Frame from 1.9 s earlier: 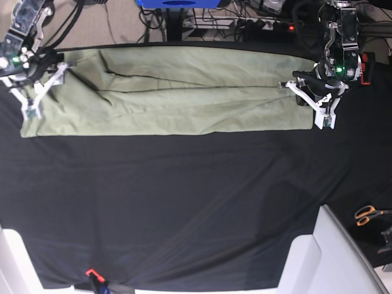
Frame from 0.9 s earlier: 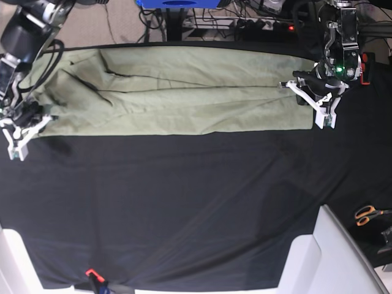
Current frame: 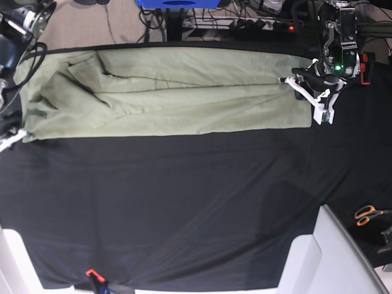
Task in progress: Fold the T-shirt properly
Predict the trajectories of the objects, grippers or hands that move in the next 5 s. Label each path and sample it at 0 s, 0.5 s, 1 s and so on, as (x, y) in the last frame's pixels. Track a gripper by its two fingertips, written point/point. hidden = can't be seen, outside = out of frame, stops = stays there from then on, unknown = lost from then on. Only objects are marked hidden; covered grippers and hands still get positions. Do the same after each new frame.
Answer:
light green T-shirt: (167, 92) (167, 92) (167, 92) (167, 92) (167, 92) (188, 94) (194, 94) (181, 95) (175, 95) stops
robot's left gripper: (300, 97)/(299, 97) (301, 104)/(299, 104) (340, 115)/(311, 126) (315, 94)/(290, 98) (304, 98)/(287, 101) (301, 104)/(299, 105) (350, 107)/(347, 108) (263, 114)/(260, 113) (220, 101)/(217, 100) (216, 101)/(213, 100) (195, 101)/(175, 92)
robot's right gripper: (12, 149)/(11, 149) (12, 165)/(11, 165) (18, 144)/(17, 144) (22, 136)/(20, 136) (22, 136)/(21, 136) (22, 134)/(21, 133) stops

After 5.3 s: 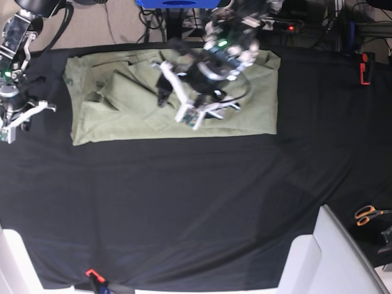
robot's left gripper: (189, 118)/(164, 106) (294, 88)/(293, 88) (327, 55)/(327, 55) (341, 53)/(340, 53) (337, 47)/(337, 47) (337, 47)/(337, 47) (337, 49)/(337, 49) (339, 56)/(338, 56) stops
robot's right gripper: (25, 132)/(24, 132) (108, 124)/(107, 125) (184, 114)/(162, 130) (205, 114)/(183, 132) (201, 111)/(185, 125) (191, 123)/(189, 124) (193, 122)/(177, 135) (188, 75)/(169, 91) (204, 61)/(187, 76) (199, 71)/(189, 80) (189, 70)/(188, 70)

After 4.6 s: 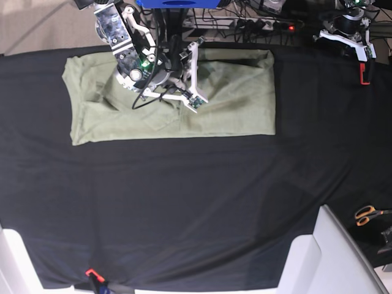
light green T-shirt: (171, 94) (170, 94) (169, 94) (169, 94) (169, 94) (169, 94) (169, 94) (169, 94) (163, 95) (156, 98) (161, 101)
robot's left gripper: (338, 55)/(338, 55) (338, 55)/(338, 55) (338, 55)/(338, 55) (340, 56)/(339, 56) (339, 56)/(339, 56) (338, 57)/(338, 57) (338, 57)/(338, 57) (335, 47)/(334, 47) stops
robot's right gripper: (196, 74)/(192, 77) (188, 72)/(187, 73) (174, 74)/(173, 75) (185, 80)/(165, 92) (87, 129)/(55, 129) (82, 110)/(58, 106) (102, 105)/(77, 102) (114, 107)/(89, 105) (105, 98)/(103, 98) (73, 117)/(71, 117) (135, 113)/(133, 113)

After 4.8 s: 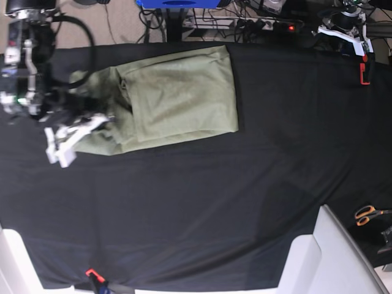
light green T-shirt: (157, 102) (168, 100) (180, 98) (185, 98) stops
robot's left gripper: (335, 48)/(335, 48) (335, 48)/(335, 48) (335, 48)/(335, 48) (334, 47)/(334, 47) (334, 47)/(334, 47) (334, 47)/(334, 47) (334, 47)/(334, 48) (333, 48)/(332, 48) (292, 77)/(292, 77) (278, 81)/(249, 74) (248, 87)/(223, 86)
robot's right gripper: (100, 129)/(98, 128) (165, 111)/(163, 110) (171, 110)/(169, 110) (183, 107)/(180, 106) (194, 97)/(191, 97) (209, 100)/(195, 101) (239, 81)/(226, 87) (223, 113)/(210, 121) (155, 121)/(154, 121) (140, 118)/(140, 118) (141, 116)/(141, 116)

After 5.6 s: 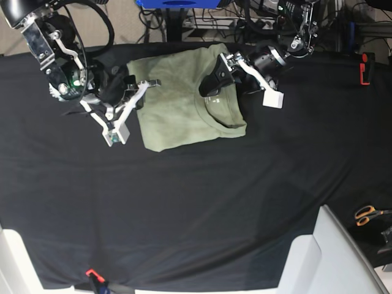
light green T-shirt: (186, 98) (195, 96) (203, 95) (206, 114) (195, 112) (192, 109) (193, 111) (194, 116) (194, 119) (194, 113) (194, 113)
robot's left gripper: (227, 93)/(205, 91) (227, 94)/(223, 94) (231, 110)/(229, 106) (223, 147)/(223, 142) (192, 145)/(194, 141) (187, 143)/(188, 138) (190, 147)/(191, 142) (192, 149)/(193, 143) (186, 219)/(191, 177) (215, 122)/(215, 122) (223, 77)/(223, 77)
robot's right gripper: (141, 110)/(140, 110) (111, 117)/(111, 117) (111, 118)/(110, 118) (110, 118)/(110, 118) (103, 124)/(103, 124) (99, 126)/(99, 126) (97, 122)/(97, 122) (97, 125)/(97, 125) (97, 124)/(97, 124) (128, 107)/(127, 107) (167, 91)/(167, 91)

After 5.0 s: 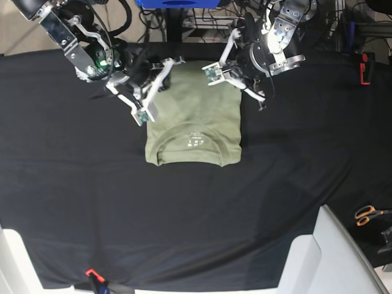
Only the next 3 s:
robot's left gripper: (223, 77)/(223, 77) (228, 98)/(228, 98) (300, 62)/(300, 62) (301, 40)/(301, 40) outside outside (244, 9)/(244, 9)
robot's right gripper: (167, 91)/(167, 91) (168, 91)/(168, 91) (177, 84)/(177, 84) (174, 76)/(174, 77) (93, 12)/(93, 12) outside (99, 5)/(99, 5)

